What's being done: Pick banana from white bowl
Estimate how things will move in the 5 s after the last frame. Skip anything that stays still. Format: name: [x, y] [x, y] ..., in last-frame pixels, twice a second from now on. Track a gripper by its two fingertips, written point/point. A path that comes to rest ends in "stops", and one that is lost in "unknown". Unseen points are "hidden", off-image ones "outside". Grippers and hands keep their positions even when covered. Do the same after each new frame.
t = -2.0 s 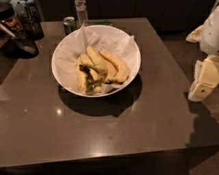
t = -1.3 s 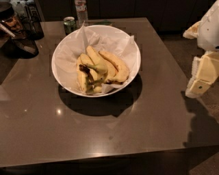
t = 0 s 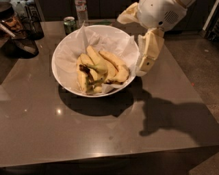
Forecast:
robot gripper: [119, 20]/[139, 74] [104, 24]/[125, 72] [100, 25]/[121, 71] [100, 26]/[118, 71] [95, 32]/[110, 68] [91, 39]/[101, 65] [90, 46]/[102, 72] [98, 46]/[111, 73] [101, 46]/[114, 75] [99, 48]/[110, 79] [96, 50]/[104, 80]

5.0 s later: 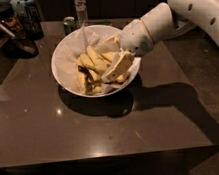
robot gripper: [96, 50]/[104, 80] [97, 51]/[103, 81] [97, 53]/[101, 81] [97, 50]/[100, 79] [96, 47]/[99, 76] [96, 49]/[97, 78] [97, 51]/[96, 80] [99, 51]/[96, 80] [103, 46]/[100, 73] [108, 42]/[104, 67] [113, 39]/[108, 59]

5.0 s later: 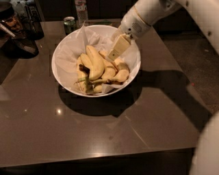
robot gripper: [113, 39]/[108, 59] [112, 35]/[109, 55] [108, 36]/[104, 54] [103, 39]/[97, 54] [98, 41]/[92, 53] [95, 42]/[85, 51] [92, 44]/[75, 50] [96, 47]/[77, 55] [99, 53]/[80, 62] [99, 57]/[78, 64] [100, 61]/[77, 67]

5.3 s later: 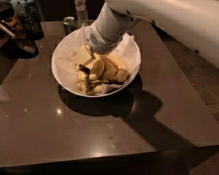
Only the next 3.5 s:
yellow banana: [95, 64] [94, 65] [92, 66] [97, 59] [103, 52] [109, 39] [117, 21] [108, 28]
robot gripper: [101, 63]/[76, 69] [98, 64]/[81, 68] [95, 64]/[86, 67] [98, 54]/[91, 59] [100, 45]/[96, 51] [104, 31]/[102, 37] [109, 10]/[108, 13] [100, 13]/[98, 19]

